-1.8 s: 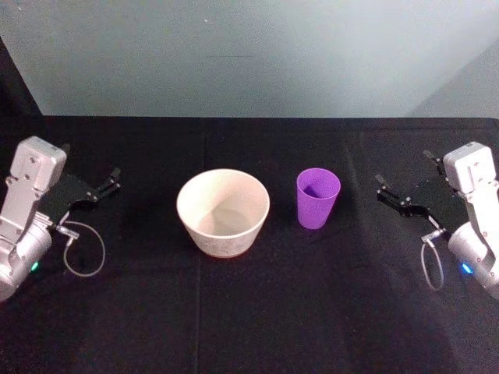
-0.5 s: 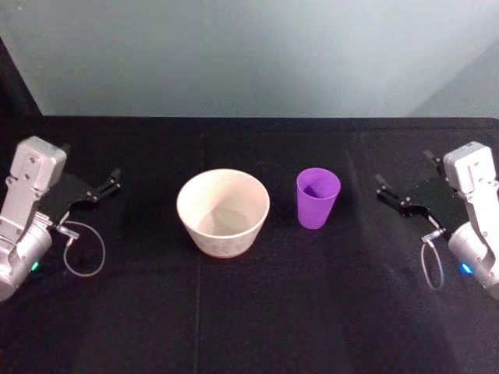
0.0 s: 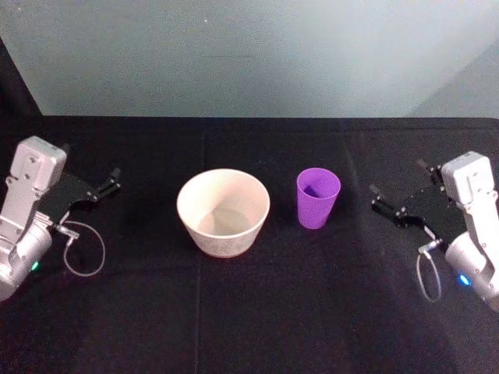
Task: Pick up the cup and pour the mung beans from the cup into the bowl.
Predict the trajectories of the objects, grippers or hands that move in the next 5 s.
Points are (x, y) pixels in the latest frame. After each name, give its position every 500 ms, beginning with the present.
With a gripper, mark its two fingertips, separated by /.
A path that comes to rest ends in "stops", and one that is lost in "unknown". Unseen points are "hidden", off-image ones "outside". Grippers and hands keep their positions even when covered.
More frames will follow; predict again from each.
purple plastic cup: (317, 198) (317, 198) (317, 198) (317, 198) (317, 198) (316, 198) (317, 190) (318, 176) (325, 166) stops
robot's right gripper: (372, 193)/(416, 168) (335, 227)/(374, 201) (308, 222)/(345, 197) (299, 210)/(336, 185) (296, 204)/(332, 181) (291, 202)/(327, 179) (293, 197)/(320, 179) (295, 175)/(323, 156) (302, 164)/(333, 146) stops

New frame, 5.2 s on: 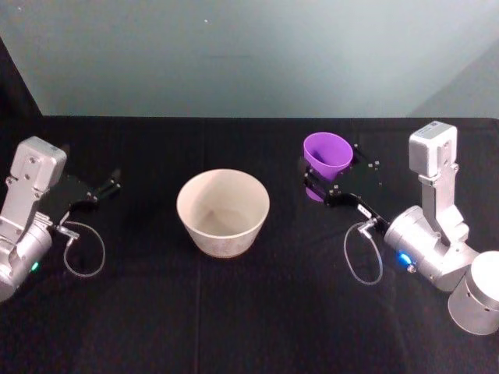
purple plastic cup: (326, 166) (326, 166) (326, 166) (326, 166) (326, 166) (326, 166) (322, 165) (305, 163) (287, 161) (270, 162) (259, 168)
robot's right gripper: (301, 164)/(331, 146) (301, 164)/(331, 146) (301, 164)/(331, 146) (301, 164)/(331, 146) (301, 164)/(331, 146) (301, 164)/(331, 146) (301, 164)/(331, 146) (286, 169)/(316, 144) (266, 173)/(288, 139) (254, 179)/(265, 142) (243, 185)/(243, 148)

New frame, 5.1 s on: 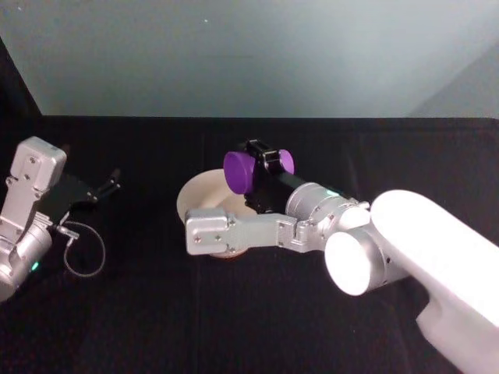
purple plastic cup: (257, 169) (253, 168) (250, 170) stops
green mung beans: hidden hidden hidden (230, 192) (230, 199) (230, 206) (228, 210) (227, 213) (226, 215) stops
robot's right gripper: (243, 185)/(242, 149) (241, 185)/(235, 150) (240, 188)/(230, 155) stops

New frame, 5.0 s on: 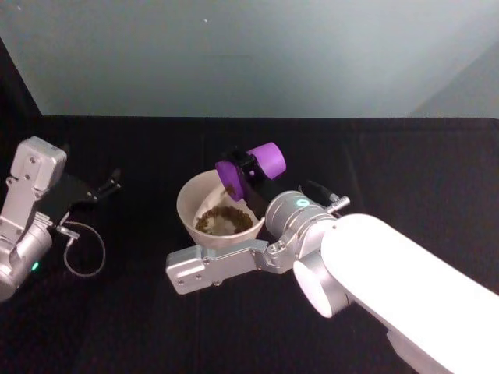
purple plastic cup: (249, 171) (250, 172) (251, 172) (251, 171) (250, 171) (257, 164) (279, 152) (302, 151) (309, 161) (307, 174) (306, 186)
robot's right gripper: (242, 186)/(228, 155) (243, 188)/(229, 157) (244, 188)/(228, 157) (247, 188)/(228, 160) (247, 186)/(223, 162) (248, 179)/(228, 152) (266, 162)/(279, 125) (282, 158)/(310, 131) (286, 163)/(315, 143) (283, 177)/(310, 159) (286, 186)/(312, 168)

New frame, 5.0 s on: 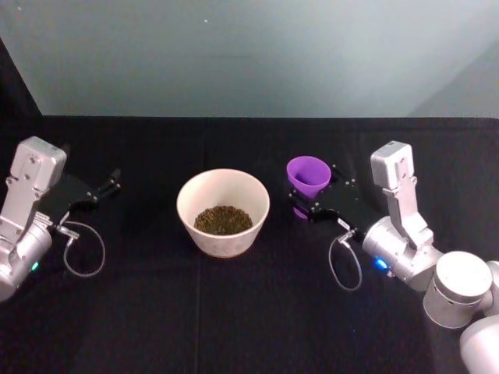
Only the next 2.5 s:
robot's right gripper: (286, 186)/(312, 168) (281, 190)/(314, 166) (289, 155)/(329, 128) (343, 138)/(387, 117) (346, 170)/(388, 152) (346, 169)/(388, 151)

